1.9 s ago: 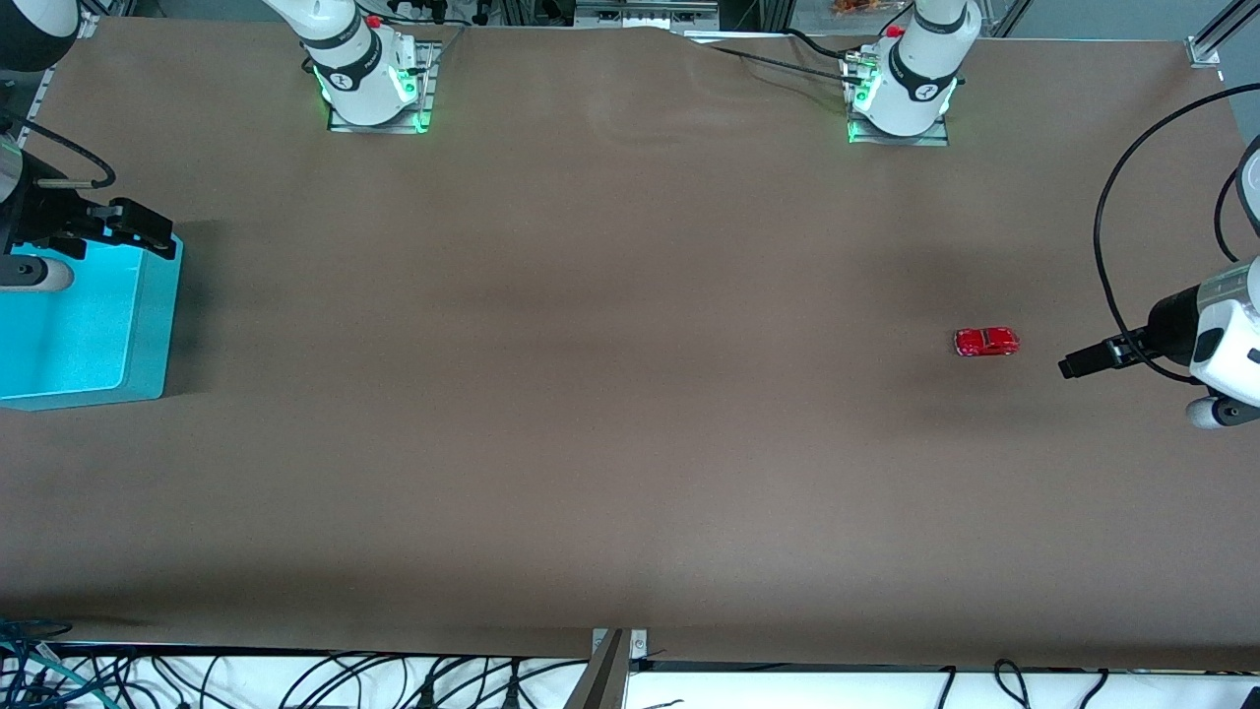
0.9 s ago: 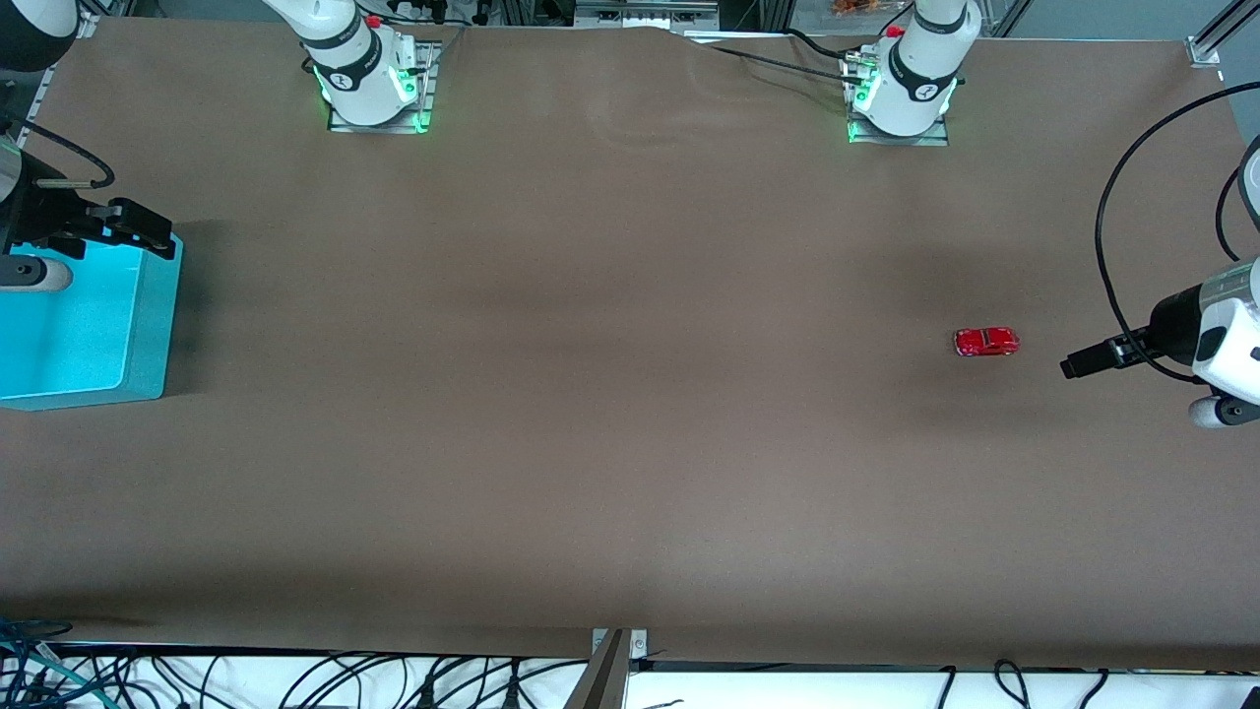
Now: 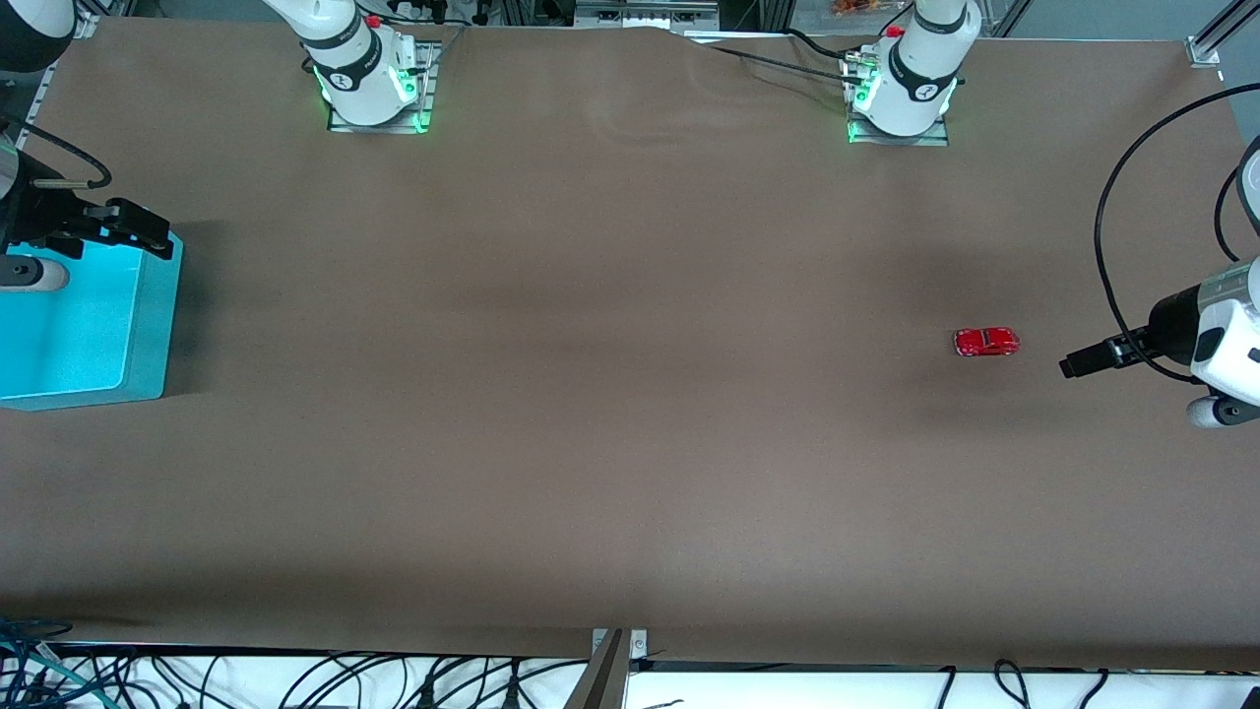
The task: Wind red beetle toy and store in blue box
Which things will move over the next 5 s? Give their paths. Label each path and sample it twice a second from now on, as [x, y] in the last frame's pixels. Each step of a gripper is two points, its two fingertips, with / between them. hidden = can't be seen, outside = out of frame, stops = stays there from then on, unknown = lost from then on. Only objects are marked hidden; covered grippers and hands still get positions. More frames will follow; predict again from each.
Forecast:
right gripper: [1059, 362]/[1065, 376] [1059, 362]/[1065, 376] [1053, 365]/[1062, 380] [1061, 346]/[1055, 381] [1072, 321]/[1049, 382] [1047, 328]/[1043, 392] [1026, 333]/[1028, 394] [1010, 333]/[1014, 392] [999, 324]/[1004, 380] [992, 317]/[996, 370] [994, 331]/[996, 360]

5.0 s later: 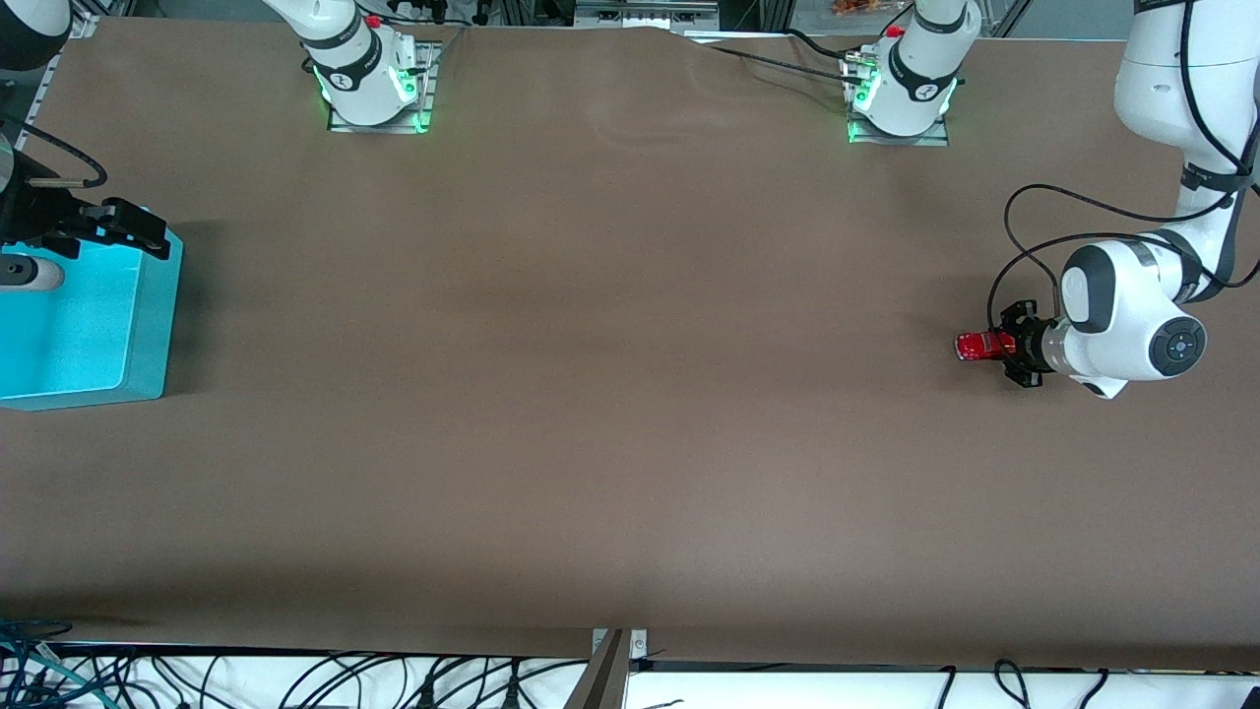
red beetle toy car: [986, 345] [973, 357] [948, 367] [924, 370] [910, 372] [930, 372] [970, 372] [996, 370] [1016, 368] stops
right gripper: [994, 331]/[996, 360] [982, 343]/[984, 373] [958, 353]/[960, 382] [934, 356]/[936, 386] [920, 358]/[922, 388] [940, 358]/[942, 388] [980, 358]/[982, 388] [1006, 356]/[1008, 386] [1026, 354]/[1028, 384] stops

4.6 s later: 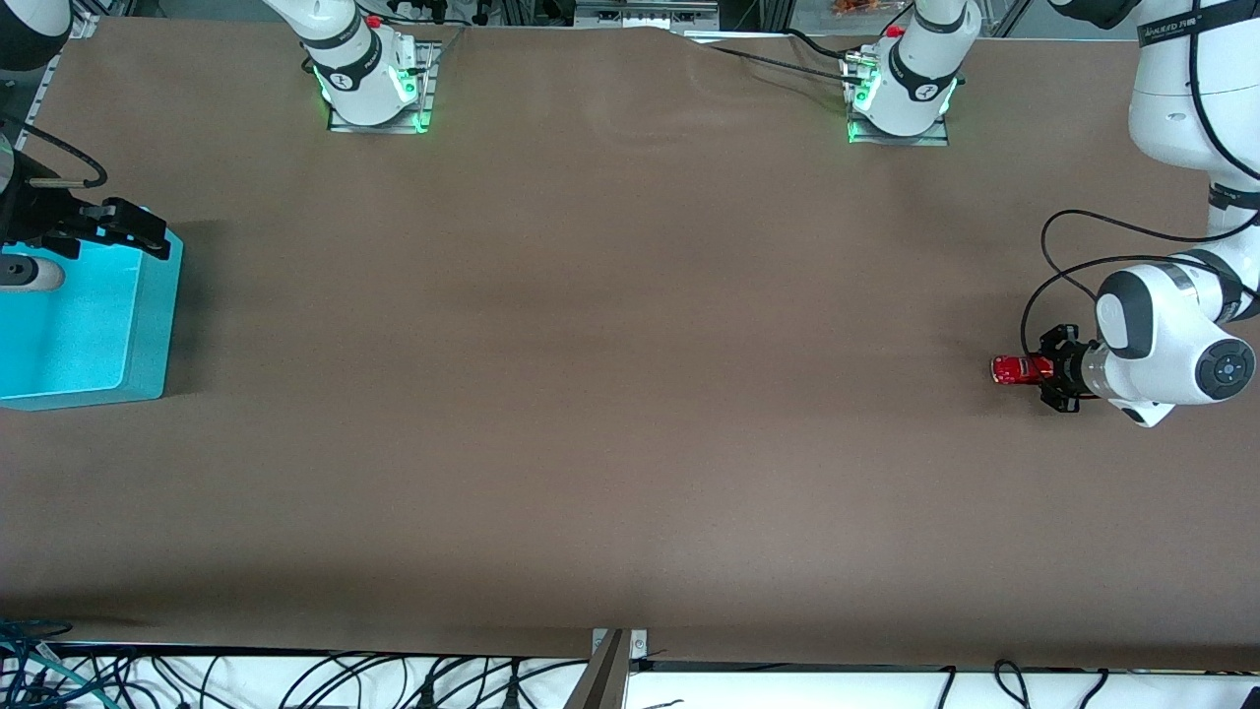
red beetle toy car: [1022, 368] [1022, 368] [1022, 368] [1022, 368] [1022, 368] [1022, 368] [1022, 368] [1022, 368] [1023, 374] [956, 378] [765, 380]

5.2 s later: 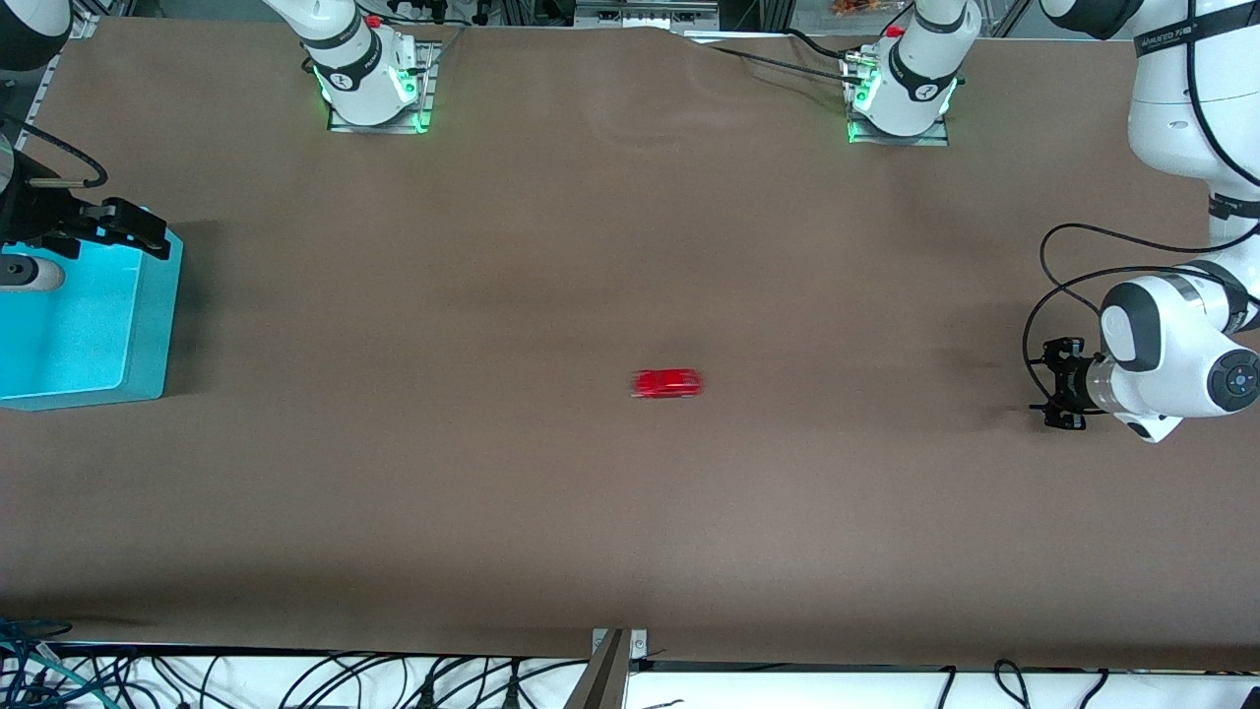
red beetle toy car: [667, 382] [427, 396] [270, 408] [202, 415] [181, 418] stops
left gripper: [165, 226]/[167, 254] [165, 226]/[167, 254] [165, 226]/[167, 254] [165, 226]/[167, 254] [165, 227]/[167, 254] [165, 230]/[167, 258] [163, 237]/[167, 266] [163, 238]/[167, 268] [170, 245]/[174, 273] [171, 265]/[175, 288] [167, 286]/[169, 303]
right gripper: [1028, 360]/[1030, 408] [1026, 366]/[1022, 412] [1026, 368]/[1018, 414] [1030, 372]/[1022, 421] [1044, 384]/[1034, 442] [1066, 421]/[1058, 471] [1081, 471]/[1092, 486] [1104, 461]/[1115, 475] [1096, 415]/[1104, 429] [1101, 360]/[1107, 375] [1098, 347]/[1104, 363]

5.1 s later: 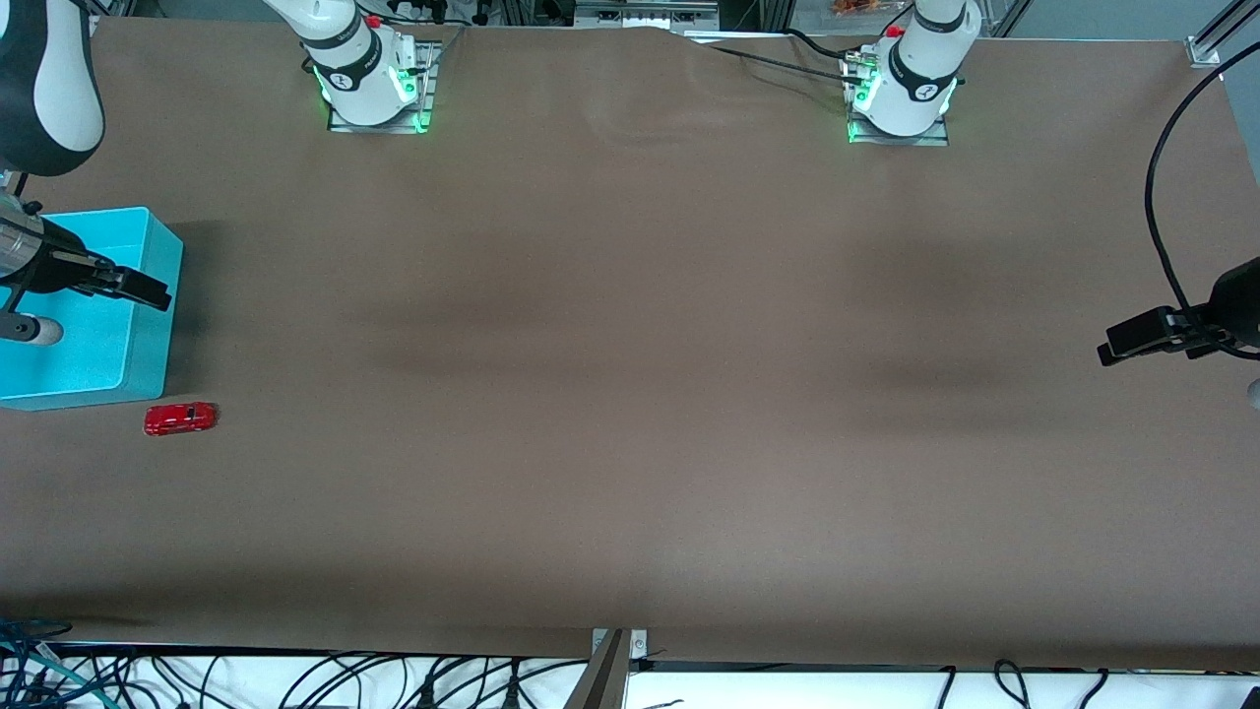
left gripper: [165, 289]/[167, 305] [161, 306]/[159, 318] [152, 322]/[144, 332] [150, 336]/[145, 356] [139, 324]/[148, 376] [146, 346]/[143, 404] [159, 366]/[148, 429] [171, 384]/[161, 441] [179, 394]/[171, 448] [187, 400]/[181, 451] [185, 410]/[181, 437]

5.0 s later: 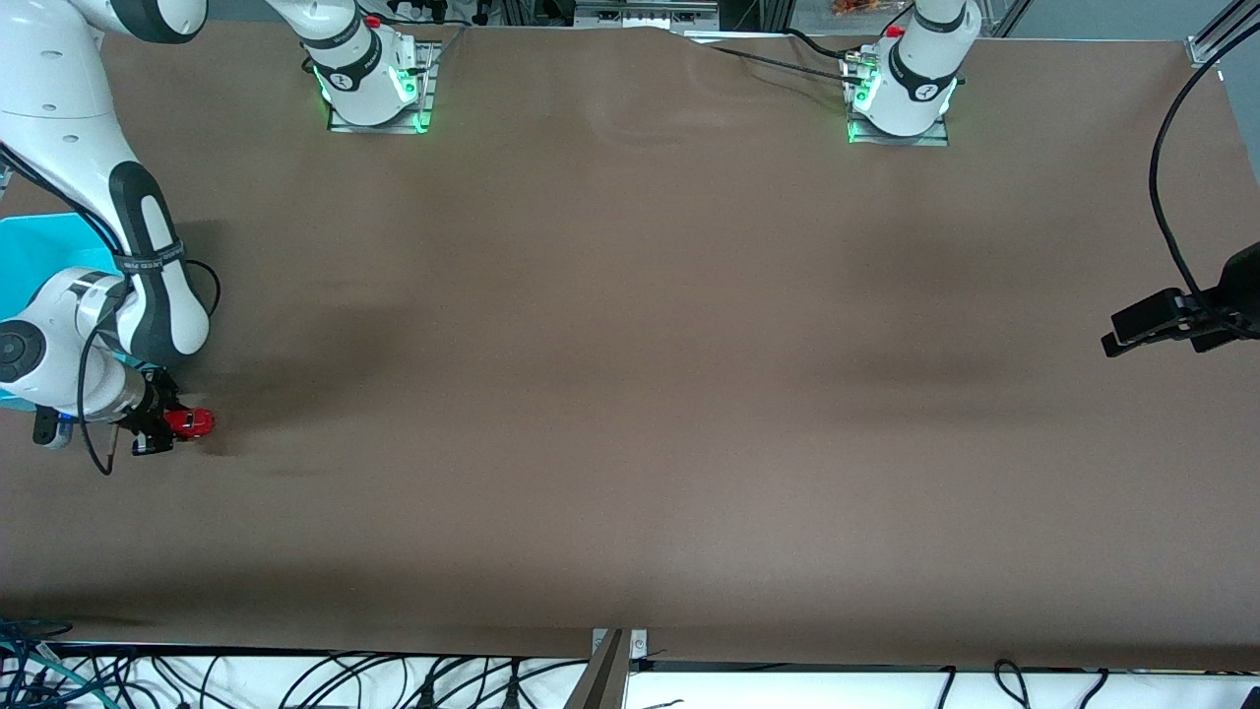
red beetle toy car: [181, 423] [185, 425] [183, 415] [178, 395] [173, 374] [171, 349] [169, 317] [153, 301] [101, 280] [67, 271] [53, 268]
left gripper: [185, 410]/[181, 437] [189, 412]/[185, 439] [187, 401]/[182, 430] [181, 381]/[176, 411] [173, 360]/[171, 390] [167, 335]/[171, 364] [165, 305]/[171, 329] [154, 294]/[158, 312] [112, 274]/[116, 287] [85, 262]/[87, 274] [75, 256]/[75, 268]

